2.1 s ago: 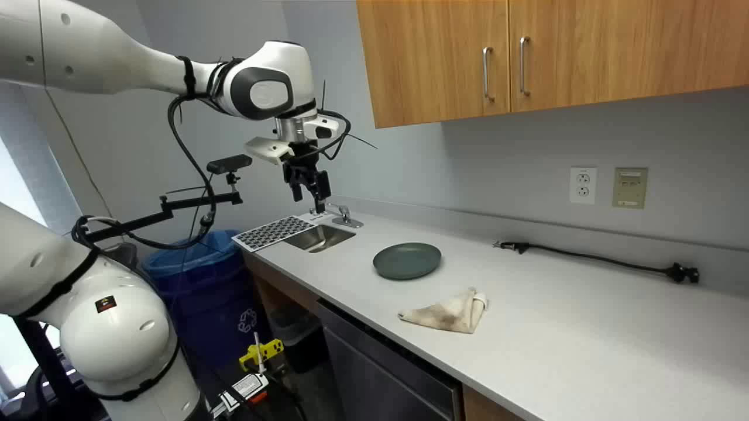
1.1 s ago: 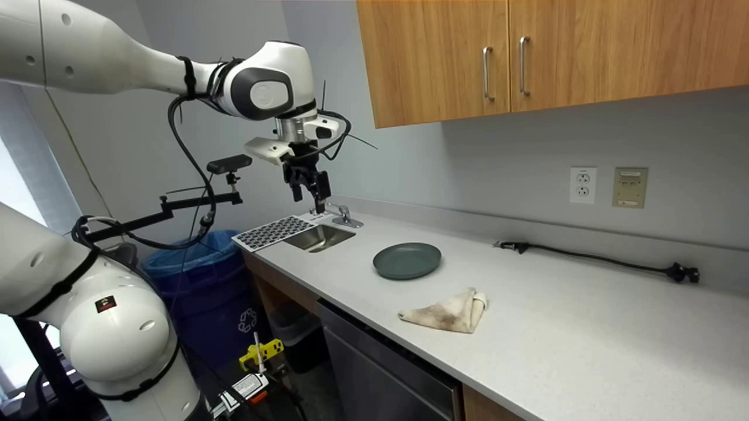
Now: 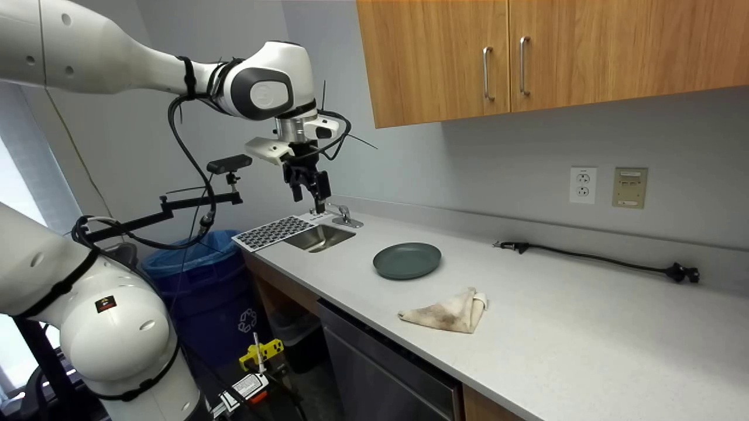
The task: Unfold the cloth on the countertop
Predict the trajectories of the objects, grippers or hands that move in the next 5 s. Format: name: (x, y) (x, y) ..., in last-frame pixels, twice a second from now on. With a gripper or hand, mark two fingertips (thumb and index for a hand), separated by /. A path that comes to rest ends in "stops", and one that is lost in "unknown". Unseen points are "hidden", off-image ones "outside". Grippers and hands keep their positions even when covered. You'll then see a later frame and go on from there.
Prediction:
operator's hand: outside outside outside (42, 311)/(56, 316) outside outside (49, 313)/(61, 311) outside outside (21, 313)/(41, 305) (42, 309)/(62, 304)
gripper: (321, 212)/(301, 201) (323, 213)/(303, 202) (344, 221)/(323, 212) (377, 232)/(355, 224) (388, 232)/(366, 225) (393, 238)/(371, 229) (417, 254)/(395, 245) (434, 265)/(411, 257) (436, 268)/(413, 261) (440, 272)/(417, 264) (455, 292)/(432, 283)

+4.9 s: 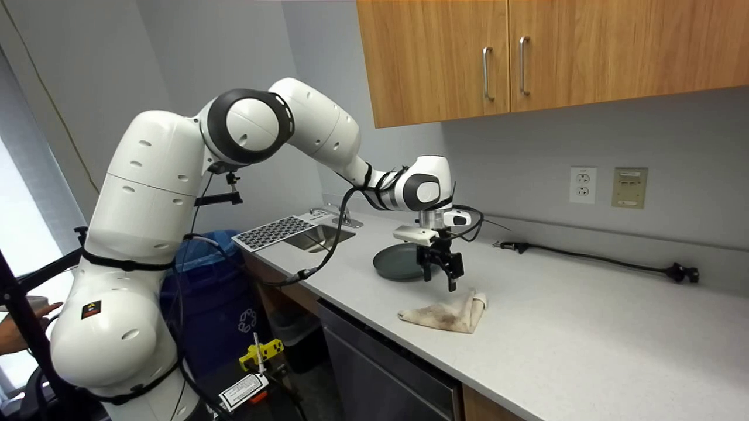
operator's hand: (42, 309)/(62, 304) (44, 309)/(63, 305) (44, 312)/(62, 312) (40, 310)/(58, 309) (35, 308)/(55, 305) (34, 315)/(56, 310) (33, 322)/(57, 315) (31, 323)/(55, 316) (22, 317)/(46, 310) (11, 314)/(27, 318) outside
gripper: (452, 290)/(429, 281) (464, 295)/(441, 289) (470, 300)/(448, 295) (475, 303)/(453, 299) stops

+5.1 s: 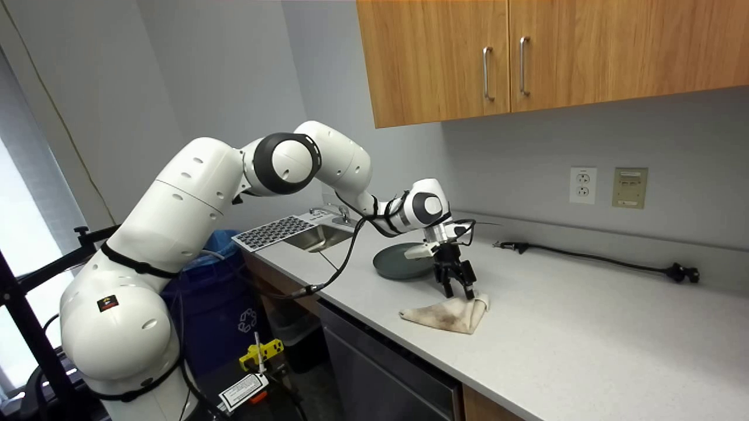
stained beige cloth: (452, 315) (452, 315) (452, 315) (453, 315) (456, 316) (458, 316) (452, 306) (444, 284) (451, 281) (459, 294) (464, 308)
gripper: (471, 298)/(452, 296) (449, 302)/(432, 298) (441, 310)/(424, 305) (442, 319)/(425, 313) (446, 324)/(433, 320) (444, 322)/(441, 322) (441, 304)/(440, 304) (441, 262)/(440, 262) (456, 257)/(456, 257) (468, 270)/(467, 270) (480, 301)/(479, 301)

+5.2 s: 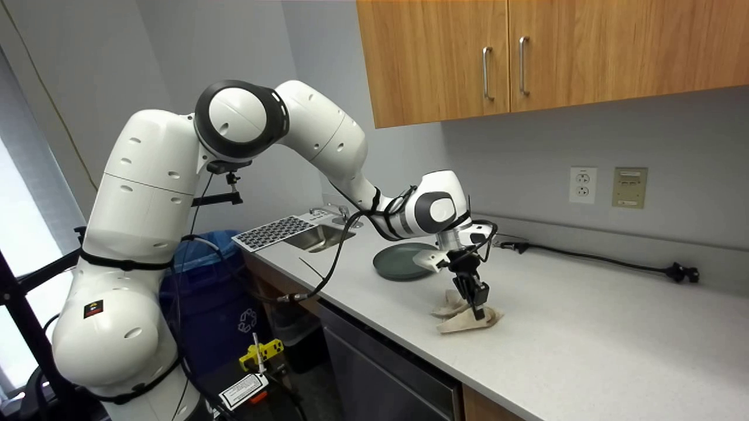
operator's hand: outside outside outside outside outside (3, 334)/(20, 331) (5, 340)/(22, 341) (4, 341)/(16, 349) outside outside (1, 344)/(6, 347)
gripper: (481, 317)/(480, 316) (482, 335)/(473, 329) (469, 311)/(453, 303) (450, 298)/(432, 292) (461, 301)/(438, 294) (461, 305)/(438, 296) (459, 309)/(437, 298) (462, 316)/(442, 304) (459, 318)/(449, 311) (451, 314)/(450, 313) (454, 309)/(453, 308)

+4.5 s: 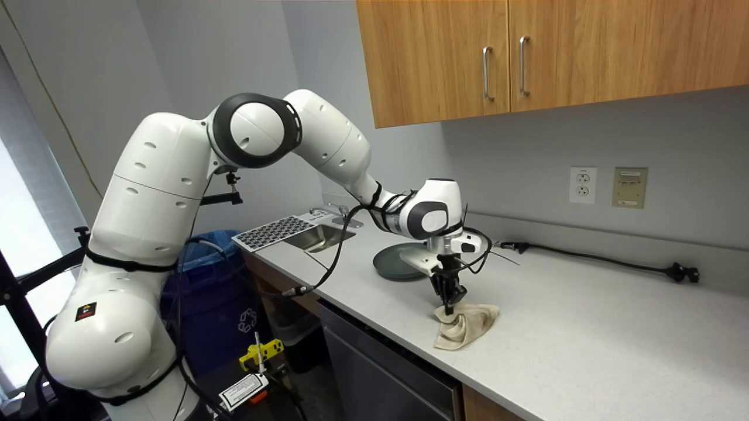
stained beige cloth: (463, 325) (465, 324) (473, 326) (488, 331) (503, 338) stops
operator's hand: outside (3, 345)/(8, 349) (33, 363)/(42, 375) (34, 367)/(43, 379) (28, 360)/(32, 373) outside outside outside outside (7, 350)/(24, 343) (7, 351)/(19, 347)
gripper: (450, 314)/(449, 313) (457, 308)/(456, 308) (503, 305)/(502, 305) (526, 311)/(522, 311) (535, 308)/(521, 308) (504, 307)/(485, 303) (479, 310)/(458, 304) (473, 317)/(451, 310) (474, 325)/(453, 317) (492, 341)/(466, 332) (494, 345)/(461, 333)

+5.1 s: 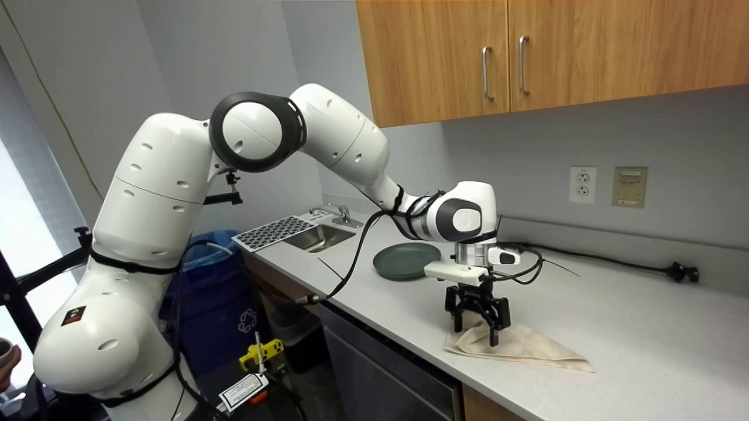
stained beige cloth: (503, 338) (503, 338) (503, 338) (505, 338) (509, 336) (518, 333) (523, 332) (526, 326) (526, 323) (523, 323) (520, 323)
operator's hand: (7, 351)/(19, 347) (5, 353)/(15, 349) (6, 350)/(19, 346) (19, 323)/(36, 328) (43, 322)/(60, 317) (50, 332)/(62, 334) (57, 311)/(71, 308) (66, 285)/(86, 274) (66, 278)/(88, 265) (59, 289)/(81, 277) (52, 300)/(73, 289)
gripper: (494, 345)/(461, 333) (485, 350)/(467, 343) (476, 349)/(475, 348) (501, 338)/(501, 338) (529, 304)/(529, 305) (561, 290)/(561, 291) (564, 294)/(563, 294) (546, 283)/(546, 283) (517, 259)/(517, 259) (515, 266)/(504, 268) (515, 271)/(493, 272)

